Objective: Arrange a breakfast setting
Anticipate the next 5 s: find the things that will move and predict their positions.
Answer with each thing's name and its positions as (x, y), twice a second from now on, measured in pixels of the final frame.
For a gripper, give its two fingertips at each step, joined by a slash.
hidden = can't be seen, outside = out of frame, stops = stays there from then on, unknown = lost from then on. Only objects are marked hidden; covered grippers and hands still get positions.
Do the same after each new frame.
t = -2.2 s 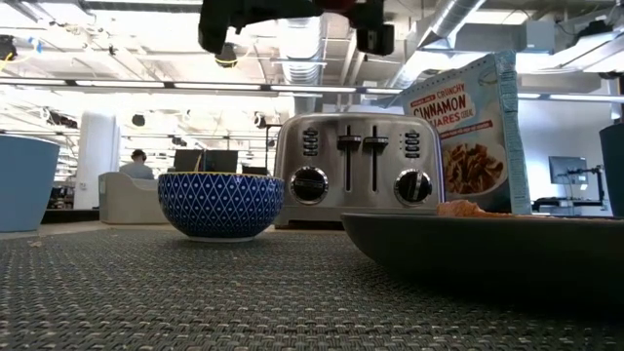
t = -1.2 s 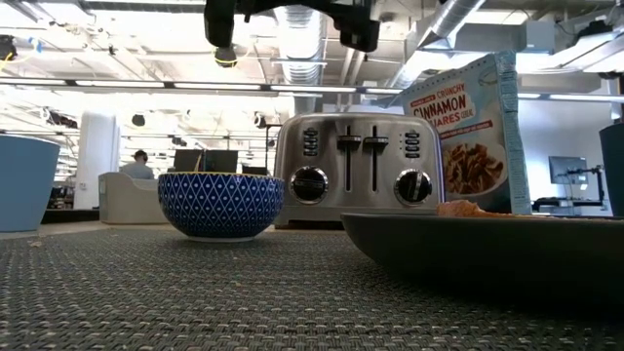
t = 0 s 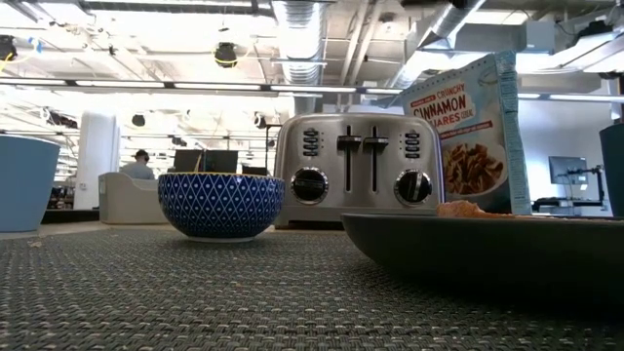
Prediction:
red apple: hidden (168, 25) (142, 53) (110, 88) (78, 123) (66, 161) (62, 184) (69, 153) (101, 79) (145, 33) (166, 22)
robot's left gripper: outside outside (149, 31)/outside (131, 51)/outside (126, 113)/(74, 68) (127, 183)/(83, 157) (115, 195)/(54, 168) (121, 169)/(72, 143) (149, 82)/(96, 26) (201, 16)/outside (206, 11)/outside
robot's right gripper: outside/(403, 6) outside/(426, 10) outside/(407, 34) outside/(399, 36) outside/(399, 37) outside/(399, 36) outside/(397, 34) outside/(397, 34) outside/(323, 49) outside/(230, 22) outside

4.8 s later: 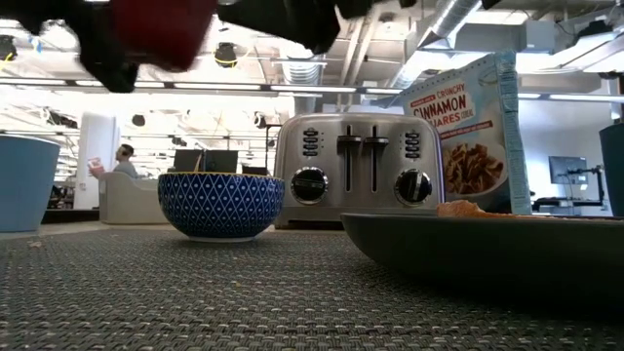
red apple: (161, 24) (173, 19) (184, 15) (207, 14) (248, 20) (347, 98) (336, 167) (330, 200) stops
robot's left gripper: (205, 11)/outside outside outside outside outside outside (211, 6)/outside (212, 13)/outside (211, 17)/outside (211, 17)/outside (220, 21)/outside
robot's right gripper: outside/(231, 12) outside outside outside/(222, 0) outside/(276, 8) (363, 75)/(360, 94) (345, 165)/(348, 173) (340, 193)/(343, 197) (341, 195)/(345, 199) (342, 197)/(345, 201) (342, 191)/(346, 196)

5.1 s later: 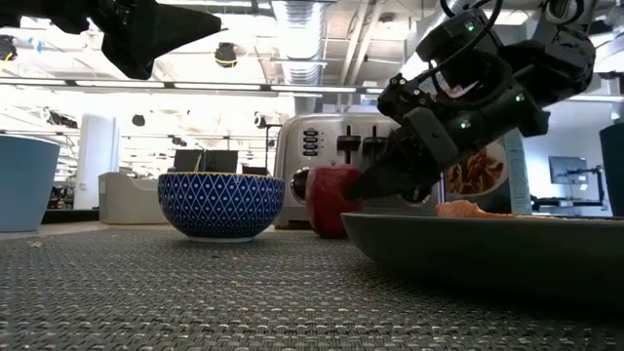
red apple: (333, 201) (339, 195) (342, 198) stops
robot's left gripper: (220, 21)/outside (220, 23)/outside (219, 26)/outside (219, 26)/outside (219, 26)/outside (220, 25)/outside (234, 43)/outside (233, 54)/outside (232, 59)/outside (231, 65)/(208, 5) (231, 66)/(208, 4)
robot's right gripper: (345, 188)/(348, 193) (350, 179)/(353, 186) (353, 184)/(356, 190) (354, 186)/(358, 193) (364, 164)/(366, 176) (388, 94)/(389, 128) (459, 38)/(458, 81) (569, 57)/(589, 92) outside outside outside

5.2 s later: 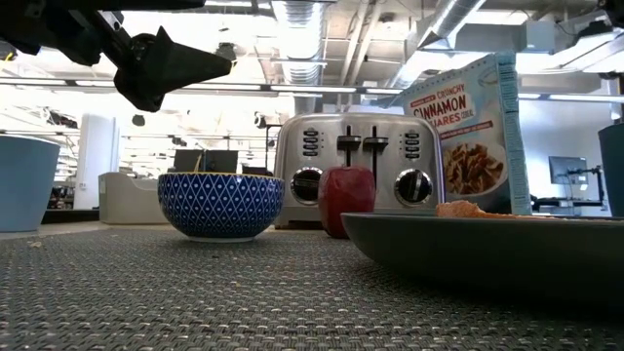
dark blue cup: (615, 174) (609, 177) (607, 177) hidden hidden hidden hidden hidden (621, 207) (620, 206) (611, 114)
robot's left gripper: (231, 66)/(208, 4) (231, 66)/(208, 4) (231, 65)/(208, 4) (231, 65)/(207, 3) (230, 68)/(206, 7) (240, 69)/(224, 8) (249, 75)/(237, 18) (249, 78)/(235, 23) (246, 84)/(229, 29) (247, 85)/(235, 31) (247, 83)/(232, 26)

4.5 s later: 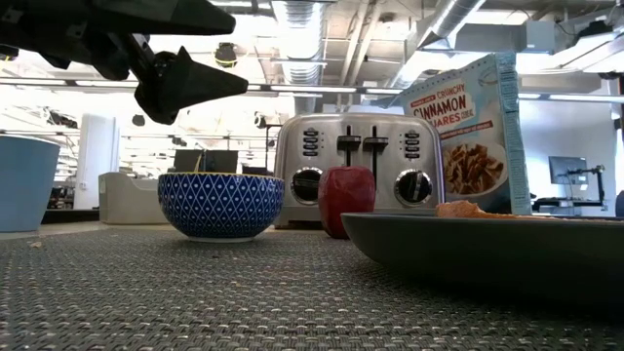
dark blue cup: (620, 206) (611, 114) (602, 105) (607, 138) (617, 175) (614, 177) (611, 178) stops
robot's left gripper: (247, 85)/(235, 31) (247, 83)/(232, 26) (242, 90)/(216, 29) stops

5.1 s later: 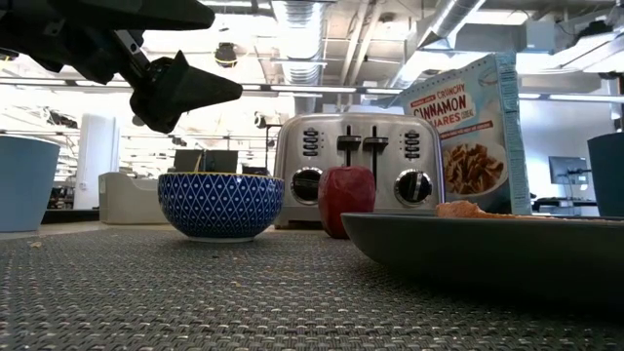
spoon with teal handle: hidden hidden hidden hidden hidden hidden hidden (580, 70) (359, 110) (283, 120) (255, 106)
robot's left gripper: (242, 91)/(216, 28) (241, 92)/(215, 29) (241, 93)/(215, 31) (241, 95)/(214, 34) (240, 96)/(214, 35) (241, 95)/(216, 35) (247, 89)/(228, 30) (302, 84)/(314, 37) (335, 62)/(354, 9) (331, 90)/(345, 59) (331, 98)/(342, 77)
robot's right gripper: outside outside outside outside outside outside outside (581, 47)/(580, 48) (421, 72)/(421, 72) (371, 80)/(370, 81) (352, 70)/(352, 71)

